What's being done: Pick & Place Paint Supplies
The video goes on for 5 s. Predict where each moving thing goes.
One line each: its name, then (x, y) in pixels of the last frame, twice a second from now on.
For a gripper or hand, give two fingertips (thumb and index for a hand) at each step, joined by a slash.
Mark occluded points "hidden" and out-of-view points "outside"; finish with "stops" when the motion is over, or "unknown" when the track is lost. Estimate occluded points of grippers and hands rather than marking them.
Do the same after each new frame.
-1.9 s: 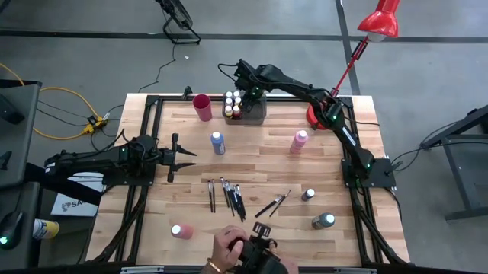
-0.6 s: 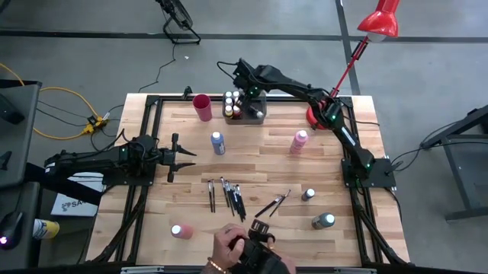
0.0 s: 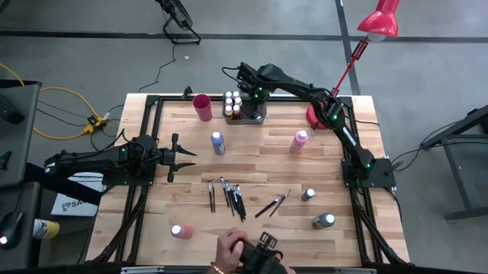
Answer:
green paint bottle with white cap: (253, 113) (254, 114) (254, 114) (253, 114) (253, 114) (252, 114) (250, 115) (248, 115) (245, 116) (240, 123) (231, 131)
hand on the left: (241, 243)/(248, 238) (239, 243)/(246, 238) (238, 242)/(246, 238) (238, 241)/(246, 238) (238, 240)/(246, 237) (243, 246)/(248, 234) (248, 253)/(250, 231) (252, 258)/(252, 229) outside outside outside
robot's left gripper: (197, 156)/(196, 164) (197, 156)/(196, 164) (197, 156)/(196, 164) (197, 156)/(196, 164) (197, 156)/(196, 164) (197, 156)/(196, 164) (197, 156)/(196, 164) (197, 156)/(196, 164) (197, 156)/(196, 164) (197, 155)/(196, 162) (196, 146)/(196, 154)
robot's right gripper: (250, 111)/(256, 105) (253, 118)/(258, 112) (255, 116)/(260, 110) (253, 118)/(258, 112) (254, 118)/(257, 114) (256, 113)/(259, 109) (256, 112)/(260, 109) (250, 117)/(252, 115) (246, 119)/(248, 117) (243, 128)/(246, 126) (228, 132)/(232, 131)

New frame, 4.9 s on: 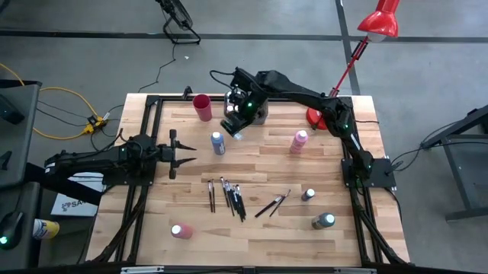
green paint bottle with white cap: (231, 130) (230, 134) (230, 137) (229, 139) (228, 139) (227, 139) (232, 122) (227, 82) (220, 68) (218, 68) (215, 65)
robot's left gripper: (197, 150)/(197, 158) (190, 133)/(191, 142) (211, 127)/(210, 140) (219, 127)/(215, 142) (222, 131)/(218, 143) (221, 134)/(219, 140) (225, 119)/(224, 126) (214, 68)/(215, 76) (210, 65)/(211, 73) (209, 65)/(210, 73) (203, 59)/(204, 67)
robot's right gripper: (232, 132)/(235, 131) (228, 136)/(231, 134) (232, 145)/(234, 142) (230, 145)/(231, 140) (229, 145)/(231, 140) (229, 144)/(230, 140) (247, 122)/(250, 114) (240, 76)/(245, 67) (222, 69)/(226, 58) (223, 70)/(226, 59) (231, 66)/(233, 54)

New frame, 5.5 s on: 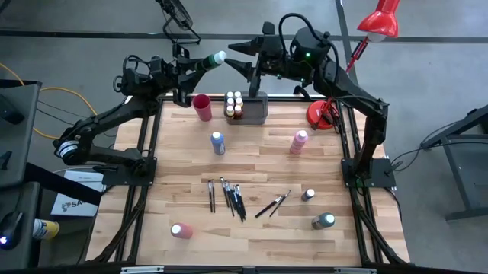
green paint bottle with white cap: (211, 62) (212, 63) (206, 61) (203, 59) (203, 59) (204, 59) (204, 59) (231, 64) (241, 75) (238, 91) (238, 100)
robot's left gripper: (203, 59)/(204, 67) (204, 60)/(204, 69) (200, 59)/(200, 67) (196, 58)/(196, 66) (196, 58)/(196, 67) (196, 59)/(196, 67) (197, 58)/(197, 69) (213, 65)/(214, 84) (211, 69)/(213, 86) stops
robot's right gripper: (227, 59)/(230, 47) (226, 65)/(229, 51) (220, 67)/(223, 50) (209, 67)/(211, 50) (209, 65)/(211, 48) (210, 61)/(212, 46) (210, 59)/(211, 51) (232, 49)/(236, 44) (236, 68)/(240, 64) (237, 79)/(241, 76) (242, 89)/(246, 87)

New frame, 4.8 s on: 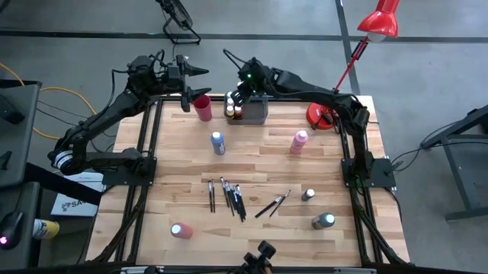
green paint bottle with white cap: (236, 100) (239, 100) (242, 100) (251, 101) (255, 100) (252, 98) (249, 99) stops
hand on the right: (261, 270)/(268, 266) (263, 268)/(270, 263) (266, 265)/(273, 260) outside outside (273, 259)/(281, 253) (270, 254)/(279, 249) (268, 250)/(276, 244) (268, 248)/(276, 241) (271, 247)/(278, 240) (273, 246)/(280, 239)
robot's left gripper: (208, 71)/(211, 88) (208, 70)/(211, 86) (208, 70)/(211, 86) (208, 69)/(211, 85) (208, 69)/(211, 86) (208, 72)/(211, 88) (209, 76)/(211, 92) (209, 77)/(211, 93) (209, 78)/(211, 93) (212, 100)/(212, 116) (201, 110)/(201, 123)
robot's right gripper: (239, 87)/(243, 84) (241, 89)/(245, 87) (245, 88)/(249, 86) (246, 96)/(250, 93) (250, 93)/(254, 91) (249, 94)/(252, 91) (245, 95)/(247, 91) (242, 97)/(244, 93) (242, 99)/(244, 95) (242, 100)/(245, 93) (245, 95)/(249, 86)

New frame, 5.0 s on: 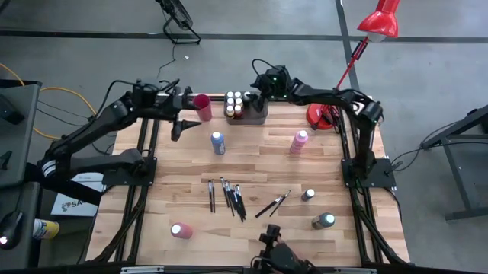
robot's left gripper: (201, 110)/(201, 123) (190, 134)/(191, 142) (195, 150)/(195, 159) (197, 155)/(196, 164) stops
robot's right gripper: (245, 95)/(249, 86) (266, 98)/(271, 90) (297, 141)/(305, 136) (305, 176)/(316, 173) (311, 187)/(322, 184) (315, 191)/(327, 188) (326, 183)/(336, 178) (334, 180)/(341, 172) (325, 194)/(327, 185) (316, 194)/(317, 184) (314, 198)/(314, 188)

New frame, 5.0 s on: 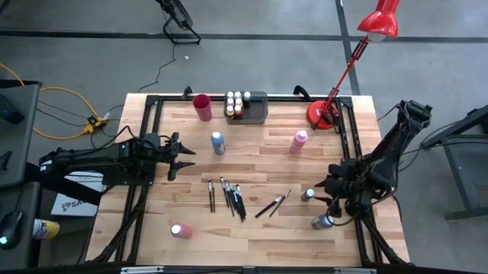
small dark paint bottle with white cap: (308, 195) (308, 195) (308, 195) (299, 175) (291, 156) (281, 138) (268, 127) (255, 116) (245, 107) stops
robot's right gripper: (314, 198)/(314, 188) (312, 199)/(312, 188) (308, 198)/(308, 188) (308, 196)/(308, 190) (300, 180)/(301, 175) (278, 131)/(280, 125) (250, 103)/(253, 98) (245, 103)/(248, 99) stops

